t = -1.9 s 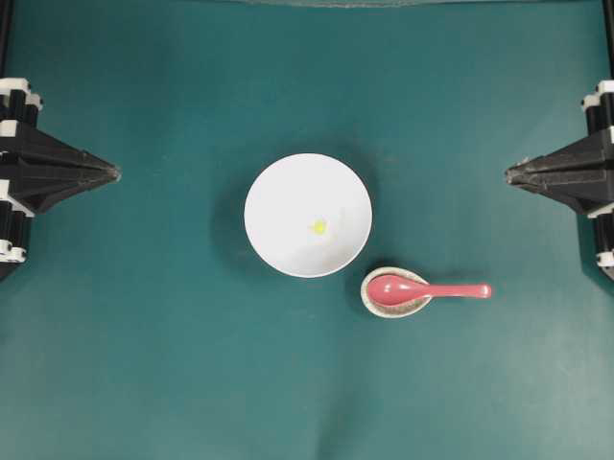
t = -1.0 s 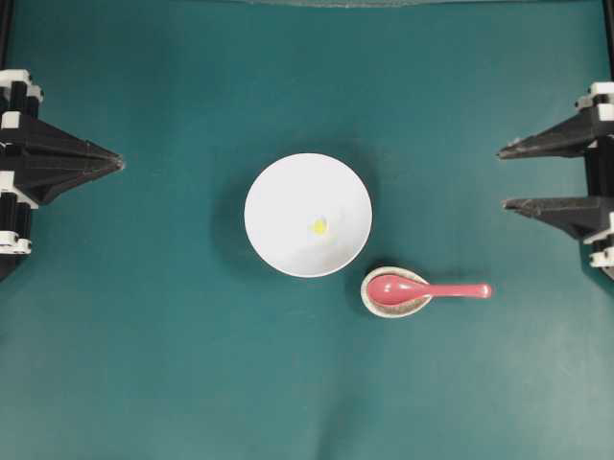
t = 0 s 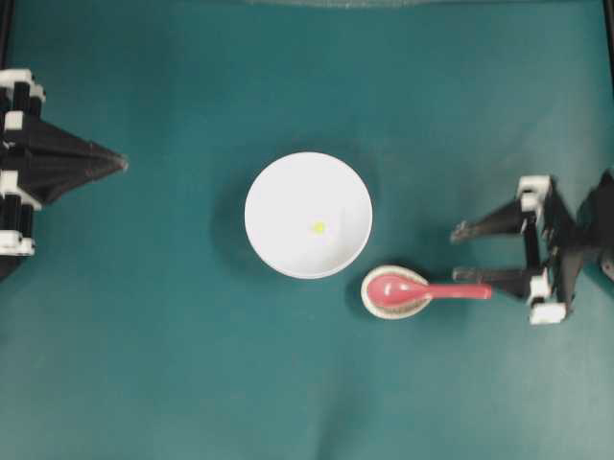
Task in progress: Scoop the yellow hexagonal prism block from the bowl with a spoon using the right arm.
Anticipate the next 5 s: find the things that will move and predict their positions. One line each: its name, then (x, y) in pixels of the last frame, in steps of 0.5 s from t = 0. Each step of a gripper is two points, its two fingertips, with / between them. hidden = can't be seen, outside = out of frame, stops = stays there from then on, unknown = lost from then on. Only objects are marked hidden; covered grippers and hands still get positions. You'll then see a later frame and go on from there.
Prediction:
red soup spoon: (424, 290) (424, 290) (424, 290) (424, 290) (427, 290) (426, 267) (421, 225) (386, 185) (376, 190) (369, 201) (364, 209)
robot's right gripper: (466, 285)/(461, 224) (447, 318)/(440, 261) (450, 318)/(445, 263) (451, 312)/(446, 267) (453, 305)/(450, 272) (456, 282)/(454, 247) (450, 240)/(447, 201) (414, 197)/(416, 161) (388, 205)/(392, 174) (390, 211)/(396, 181) (381, 216)/(387, 185)

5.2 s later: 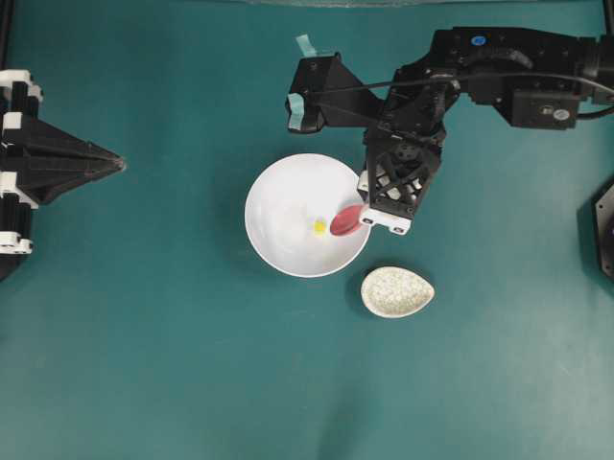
red soup spoon: (363, 210) (361, 213) (356, 216) (345, 210) (333, 207) (320, 210) (311, 210) (305, 209) (302, 209) (306, 207) (309, 209)
yellow hexagonal block: (319, 227) (319, 227) (319, 227) (305, 221) (292, 217) (281, 215) (273, 214) (269, 214) (263, 211) (263, 207) (266, 213)
white bowl: (308, 215) (308, 215) (308, 215) (308, 215) (308, 215) (308, 215) (307, 214) (304, 214) (294, 212) (300, 214) (303, 213)
robot's right gripper: (379, 216)/(386, 186) (376, 219)/(383, 189) (370, 223)/(376, 193) (361, 223)/(367, 193) (341, 212)/(347, 183) (325, 222)/(331, 191) (312, 217)/(318, 186) (302, 214)/(308, 183) (301, 213)/(308, 182) (306, 211)/(315, 181) (310, 216)/(318, 185)

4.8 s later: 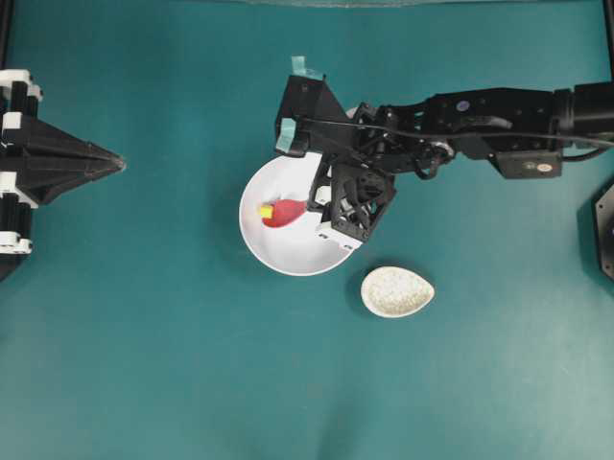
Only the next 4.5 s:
red soup spoon: (308, 208) (310, 211) (313, 211) (315, 211) (314, 208) (316, 205) (321, 202) (323, 200) (333, 190) (344, 184)
yellow hexagonal block: (266, 212) (266, 214) (265, 214) (264, 213) (263, 209) (267, 205) (278, 201) (282, 198) (290, 190) (300, 186)
robot's right gripper: (308, 213)/(315, 183) (310, 218)/(318, 188) (314, 220)/(321, 189) (317, 221)/(324, 191) (317, 220)/(325, 189) (327, 219)/(334, 188) (340, 219)/(346, 187) (344, 219)/(349, 185) (357, 209)/(360, 171) (376, 205)/(377, 163)

